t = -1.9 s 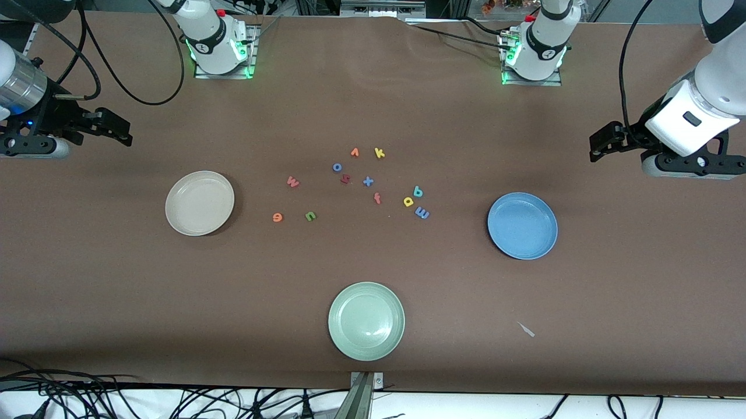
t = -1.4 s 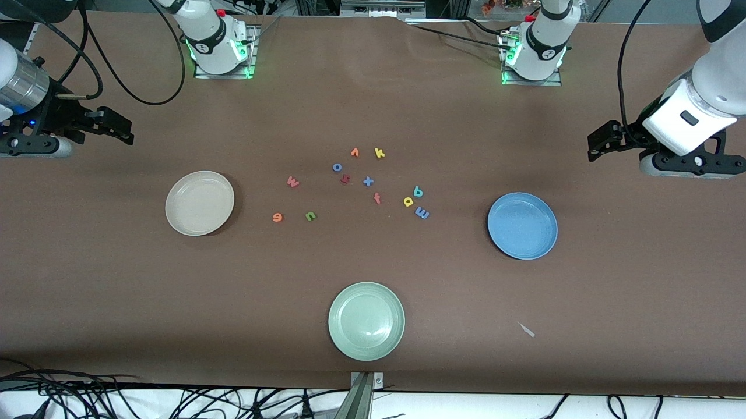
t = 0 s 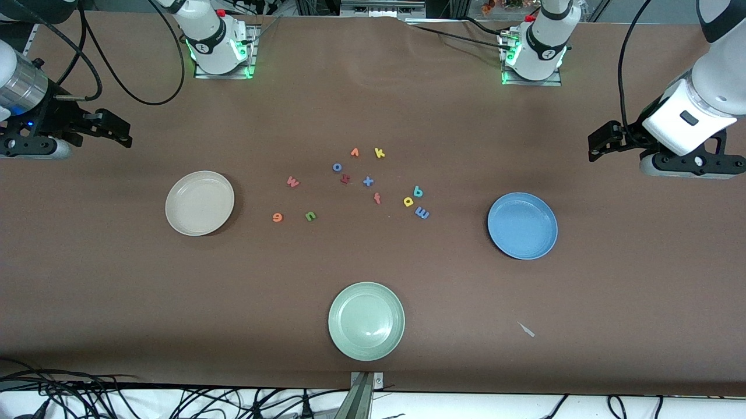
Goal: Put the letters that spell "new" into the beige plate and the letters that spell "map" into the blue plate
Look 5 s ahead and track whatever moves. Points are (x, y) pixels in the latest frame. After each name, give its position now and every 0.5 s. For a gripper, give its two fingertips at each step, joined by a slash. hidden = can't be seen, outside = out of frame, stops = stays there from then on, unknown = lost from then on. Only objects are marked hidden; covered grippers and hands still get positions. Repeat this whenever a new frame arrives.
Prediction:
blue letter m: (422, 213) (422, 213) (422, 213) hidden hidden hidden hidden hidden hidden hidden (516, 233)
robot's left gripper: (591, 156)/(638, 158) (549, 167)/(592, 173) (478, 198)/(516, 192) (418, 211)/(445, 193) (407, 221)/(429, 200) (410, 221)/(429, 202) (415, 216)/(427, 204) (418, 215)/(424, 209) (428, 222)/(433, 216) (482, 226)/(490, 221) (518, 230)/(527, 227)
robot's right gripper: (84, 143)/(129, 144) (83, 145)/(128, 146) (101, 152)/(144, 151) (168, 180)/(207, 174) (237, 201)/(270, 192) (266, 192)/(295, 181) (272, 189)/(298, 175) (276, 184)/(298, 169) (281, 184)/(298, 172) stops

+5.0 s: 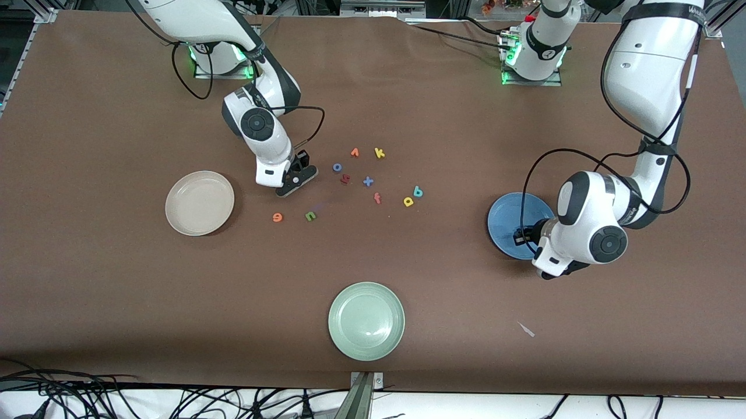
robot's left gripper: (518, 230)/(527, 227) (497, 230)/(521, 223) (437, 200)/(469, 201) (399, 195)/(428, 200) (394, 199)/(419, 204) (396, 197)/(415, 202) (401, 199)/(411, 201) (419, 208)/(430, 210) (488, 218)/(498, 222) (519, 219)/(529, 223) (519, 219)/(534, 225)

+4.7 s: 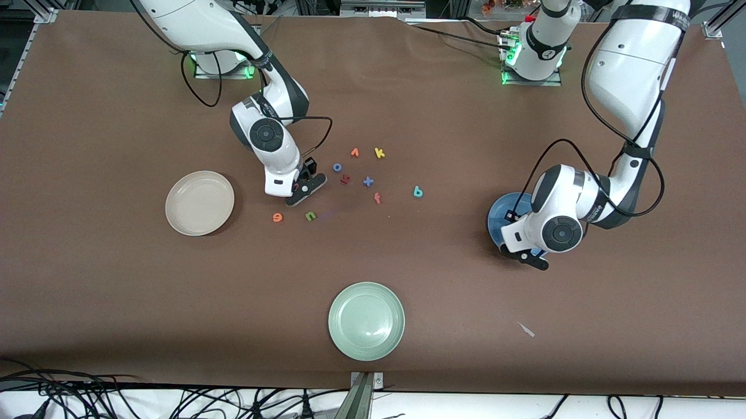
robot's left gripper: (518, 219)/(527, 223) (515, 218)/(536, 227) (474, 204)/(506, 210) (427, 190)/(457, 189) (407, 188)/(435, 188) (408, 190)/(431, 190) (414, 191)/(423, 191) (420, 196)/(429, 196) (468, 208)/(478, 209) (519, 218)/(529, 221) (505, 214)/(532, 221)
robot's right gripper: (293, 191)/(307, 181) (294, 191)/(304, 183) (296, 190)/(303, 185) (272, 197)/(280, 191) (218, 205)/(225, 199) (194, 207)/(211, 199) (209, 211)/(240, 202) (242, 213)/(273, 209) (255, 215)/(285, 212) (262, 211)/(289, 208) (264, 212)/(288, 210)

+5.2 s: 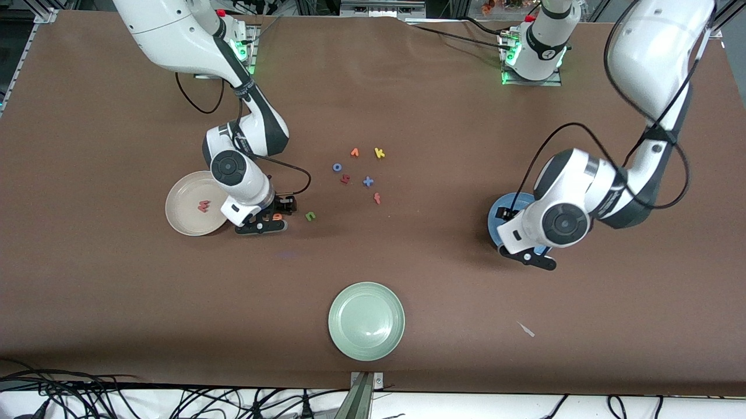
orange letter e: (277, 218) (277, 218) (277, 218) (277, 218) (277, 218) (277, 218) (277, 218) (257, 213) (235, 207) hidden hidden
robot's left gripper: (507, 215)/(541, 224) (546, 216)/(590, 222) (578, 169)/(625, 171) (579, 144)/(623, 145) (582, 147)/(627, 148) (588, 151)/(633, 151) (586, 151)/(632, 151) (587, 151)/(632, 152) (585, 151)/(631, 152) (584, 151)/(629, 152) (577, 149)/(622, 151)
robot's right gripper: (265, 215)/(289, 212) (267, 216)/(287, 213) (268, 216)/(285, 214) (269, 217)/(284, 215) (270, 217)/(282, 216) (271, 217)/(282, 216) (272, 218)/(280, 217) (269, 215)/(279, 213) (228, 204)/(237, 202) (209, 196)/(220, 191) (209, 204)/(239, 192)

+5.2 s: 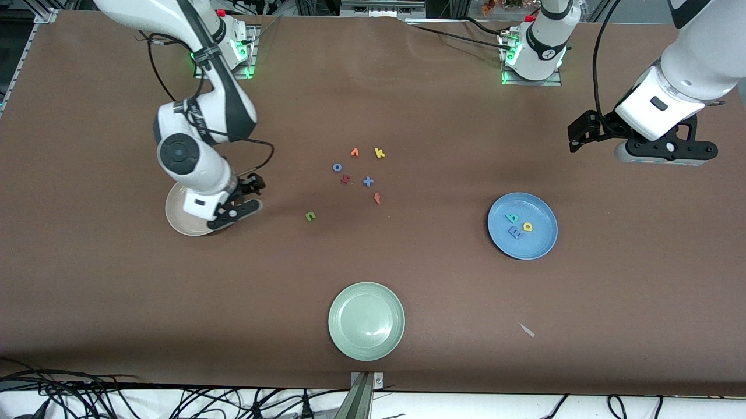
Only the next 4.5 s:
green letter n: (310, 216) (310, 216) hidden hidden hidden hidden hidden hidden hidden (210, 208)
robot's right gripper: (226, 207)/(256, 193) (272, 213)/(301, 199) (293, 221)/(319, 206) (299, 220)/(322, 206) (301, 219)/(319, 207) (303, 218)/(316, 210) (307, 217)/(314, 212) (289, 219)/(296, 214) (228, 211)/(236, 206) (201, 200)/(212, 195)

